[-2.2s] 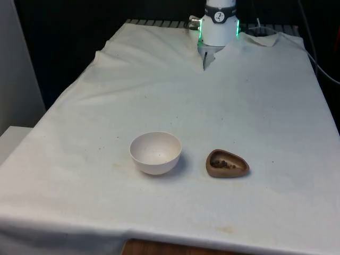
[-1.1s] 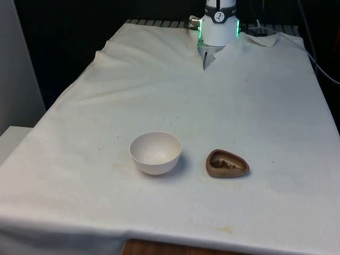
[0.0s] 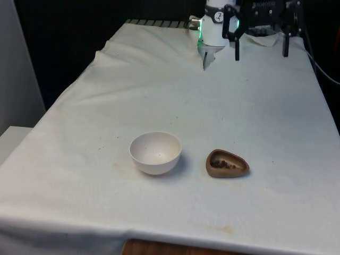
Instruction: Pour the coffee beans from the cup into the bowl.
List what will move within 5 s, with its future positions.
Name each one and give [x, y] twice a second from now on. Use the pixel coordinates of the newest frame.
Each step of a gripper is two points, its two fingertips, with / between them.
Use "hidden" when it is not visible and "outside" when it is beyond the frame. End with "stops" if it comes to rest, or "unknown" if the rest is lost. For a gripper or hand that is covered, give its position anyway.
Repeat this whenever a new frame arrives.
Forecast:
robot gripper: [237, 60]/[285, 56] [233, 85]/[279, 81] [222, 101]/[267, 98] [212, 116]/[257, 115] [207, 128]/[251, 128] [203, 137]/[246, 137] [199, 141]/[242, 142] [192, 147]/[234, 148] [185, 153]/[226, 154] [184, 154]/[226, 156] [186, 154]/[227, 157]

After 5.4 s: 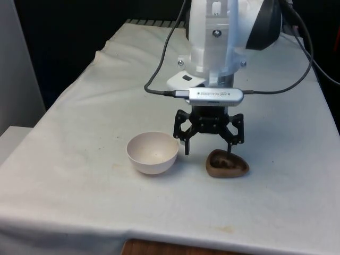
brown wooden cup: [227, 164] [227, 164] [227, 164] [227, 164] [227, 164] [227, 164] [227, 164] [228, 161] [229, 154] [231, 137] [232, 119]
robot gripper: [187, 154]/[228, 158] [188, 156]/[230, 160] [190, 159]/[231, 161] [189, 160]/[230, 162] [189, 160]/[229, 163] [195, 162]/[222, 164] [202, 164]/[215, 165] [205, 162]/[213, 162] [206, 155]/[214, 154] [206, 138]/[215, 137] [207, 121]/[216, 120]

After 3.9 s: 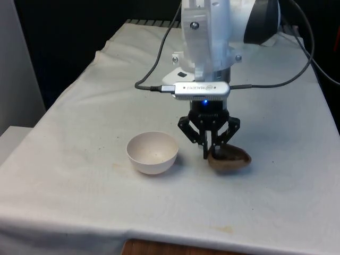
brown wooden cup: [228, 158] [230, 140] [232, 123] [234, 105] [220, 90] [206, 76] [192, 71] [177, 72] [157, 80] [140, 87] [140, 88]
robot gripper: [206, 158]/[214, 158] [206, 141]/[215, 141] [207, 124]/[216, 123] [208, 107]/[217, 106] [193, 92]/[203, 91] [179, 76]/[188, 76] [165, 70]/[174, 71] [152, 71]/[161, 71] [132, 78]/[140, 79] [116, 86]/[125, 86] [116, 87]/[125, 88]

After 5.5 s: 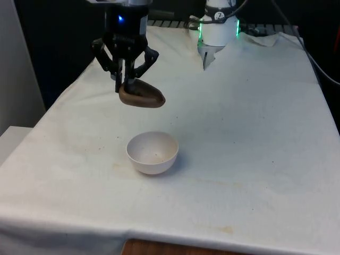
brown wooden cup: [141, 94] [137, 101] [134, 108] [128, 114] [123, 117] [122, 119] [124, 121] [128, 122] [129, 122] [129, 120] [132, 113]
robot gripper: [117, 92]/[126, 93] [114, 97]/[123, 99] [111, 103]/[119, 105] [106, 107]/[114, 110] [102, 108]/[110, 112] [101, 109]/[109, 113] [104, 109]/[112, 114] [109, 109]/[116, 115] [112, 108]/[118, 114] [115, 103]/[120, 109] [120, 93]/[124, 101]

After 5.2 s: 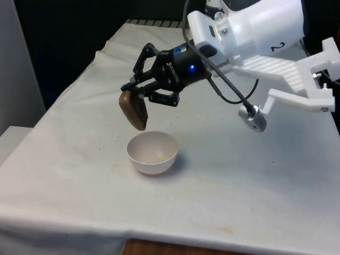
brown wooden cup: [133, 109] [143, 108] [146, 106] [146, 104] [144, 106] [145, 102] [147, 97] [151, 94] [151, 99] [150, 97] [151, 85]
robot gripper: [122, 89]/[126, 97] [131, 87]/[135, 95] [136, 84]/[139, 92] [136, 82]/[139, 91] [135, 84]/[137, 92] [137, 80]/[139, 88] [140, 73]/[142, 81] [145, 70]/[147, 79] [146, 75]/[147, 84] [145, 74]/[146, 82] [148, 61]/[149, 69]

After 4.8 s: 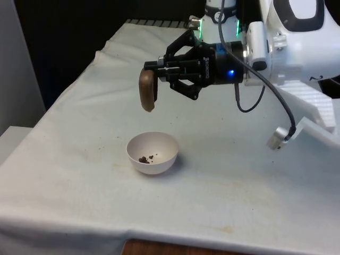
brown wooden cup: [148, 90] [158, 82] [165, 83] [160, 88] [153, 92] [147, 95] [145, 96] [148, 90] [152, 86] [160, 82] [167, 79]
robot gripper: [144, 66]/[145, 74] [157, 57]/[156, 66] [163, 58]/[163, 67] [157, 63]/[157, 72] [148, 68]/[150, 76] [140, 72]/[143, 80] [136, 73]/[139, 81] [138, 68]/[141, 76] [142, 65]/[145, 72] [149, 62]/[153, 69] [155, 59]/[159, 67]

